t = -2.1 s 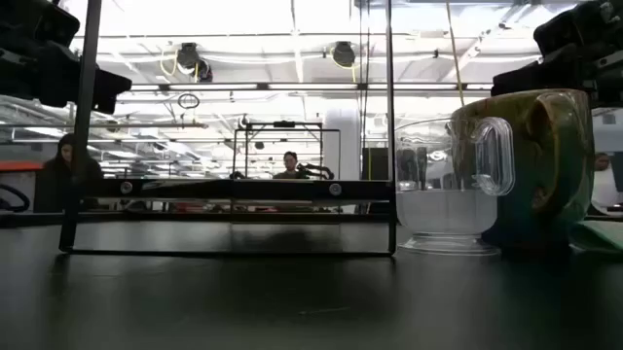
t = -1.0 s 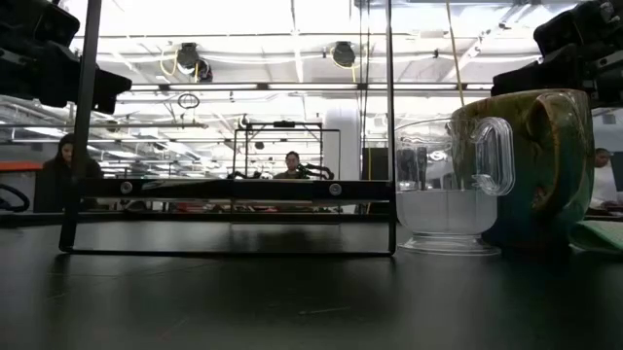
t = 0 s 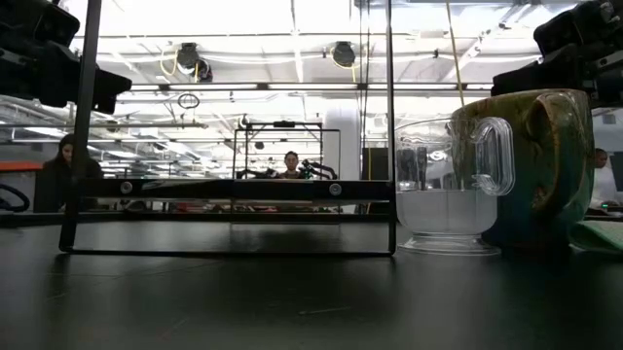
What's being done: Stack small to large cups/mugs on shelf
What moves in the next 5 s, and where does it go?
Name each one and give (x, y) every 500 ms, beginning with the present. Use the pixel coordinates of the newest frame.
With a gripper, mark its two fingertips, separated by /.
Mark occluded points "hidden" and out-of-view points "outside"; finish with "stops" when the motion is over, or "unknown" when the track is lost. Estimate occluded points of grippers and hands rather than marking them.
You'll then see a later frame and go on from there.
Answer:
left gripper: (130, 84)/(111, 111) (130, 84)/(111, 111) (130, 84)/(111, 111) (132, 76)/(113, 108) (121, 53)/(114, 92) (108, 27)/(114, 73) (99, 11)/(115, 61) (98, 9)/(114, 60) (97, 7)/(114, 58) (98, 6)/(114, 58) (103, 2)/(115, 60)
right gripper: (494, 79)/(493, 103) (494, 79)/(493, 103) (494, 79)/(493, 103) (494, 79)/(493, 103) (494, 78)/(493, 103) (494, 78)/(493, 103) (493, 73)/(492, 102) (491, 61)/(492, 98) (484, 48)/(490, 92) (466, 36)/(482, 82) (431, 43)/(461, 75)

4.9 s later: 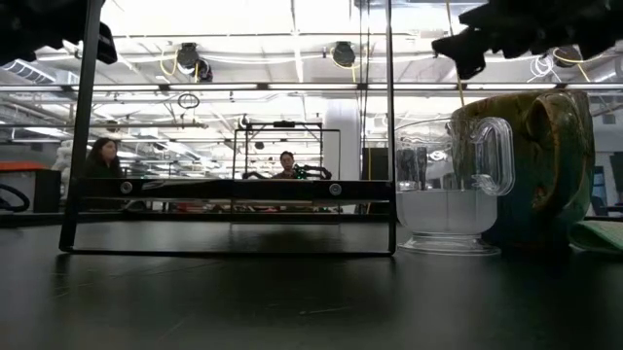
right gripper: (432, 45)/(461, 78) (424, 37)/(459, 65) (422, 14)/(455, 44) (413, 24)/(449, 50) (422, 64)/(455, 69) (457, 61)/(470, 88) (458, 80)/(474, 110) (454, 90)/(475, 119) (452, 88)/(474, 120) (450, 87)/(473, 121) (447, 85)/(479, 122)

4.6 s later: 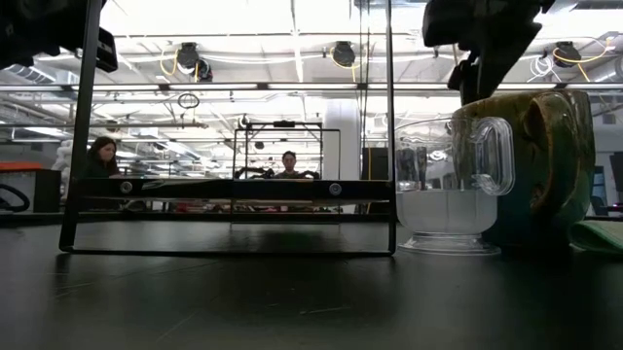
green and teal ceramic mug: (524, 169) (524, 169) (524, 169) (524, 169) (524, 169) (524, 169) (524, 169) (527, 170) (512, 157) (458, 92) (400, 74)
right gripper: (450, 87)/(473, 122) (447, 84)/(480, 122) (444, 82)/(487, 122) (439, 88)/(484, 127) (441, 94)/(485, 129) (447, 96)/(493, 125) (451, 112)/(497, 139) (446, 111)/(493, 140) (443, 105)/(477, 128) (420, 53)/(440, 66) (382, 43)/(397, 50)

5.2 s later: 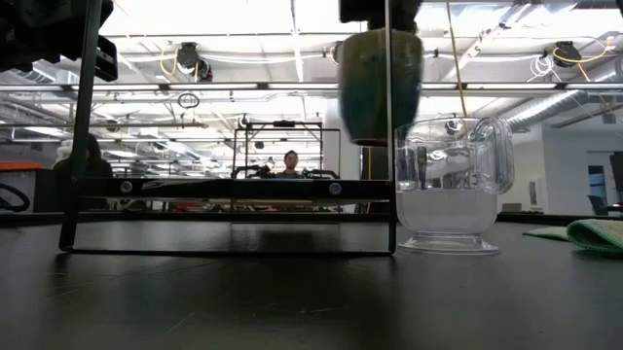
green and teal ceramic mug: (380, 87) (341, 80) (310, 77) (291, 80) (278, 94) (272, 106) (269, 108) stops
left gripper: (112, 7)/(116, 78) (112, 9)/(116, 80) (112, 13)/(116, 82) (113, 16)/(116, 84) (112, 17)/(116, 85) (111, 18)/(116, 87) (111, 19)/(116, 87) (110, 22)/(116, 89) (110, 21)/(116, 86) stops
right gripper: (366, 58)/(382, 64) (333, 53)/(348, 59) (306, 49)/(321, 54) (291, 49)/(307, 54) (280, 63)/(295, 68) (272, 78)/(288, 82) (267, 78)/(290, 82) (263, 72)/(306, 77) (300, 46)/(339, 51) (338, 19)/(372, 25) (376, 18)/(395, 30)

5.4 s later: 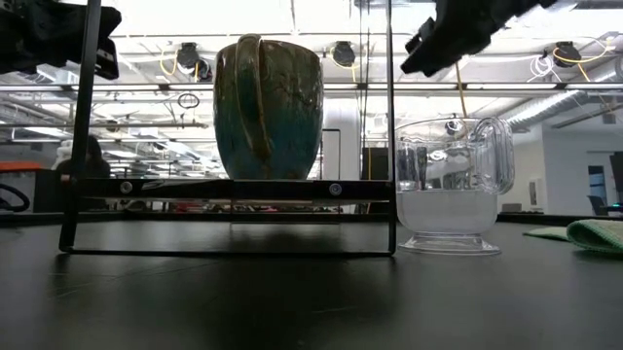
left gripper: (121, 17)/(118, 77) (121, 18)/(117, 79) (115, 40)/(110, 87) (100, 42)/(95, 75) (94, 33)/(88, 68) (98, 42)/(86, 78) (76, 30)/(48, 64) (51, 37)/(23, 57) (33, 65)/(26, 74) (35, 77)/(30, 88) (37, 81)/(36, 93)
right gripper: (407, 48)/(402, 70) (412, 66)/(411, 95) (412, 67)/(411, 95) (424, 63)/(432, 91) (447, 69)/(472, 96) (455, 86)/(485, 115) stops

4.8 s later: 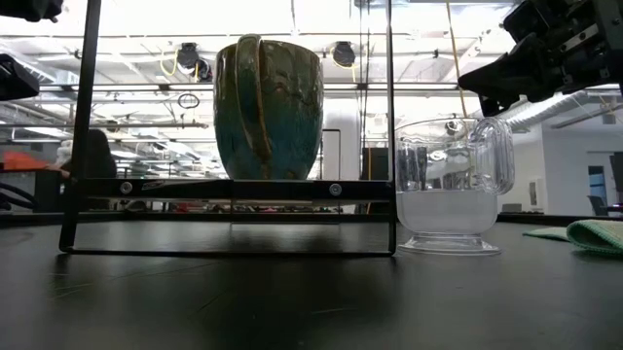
small orange cup: hidden hidden hidden (34, 23) (67, 14) (142, 16) (217, 17) (250, 52) hidden hidden hidden
left gripper: (37, 81)/(35, 93) (38, 81)/(37, 93) (53, 48)/(48, 59) (66, 0)/(55, 9) (89, 0)/(74, 3) (144, 0)/(125, 17) (198, 0)/(177, 31) (248, 38)/(230, 64) (269, 86)/(250, 100) (274, 100)/(255, 114) (278, 107)/(255, 118)

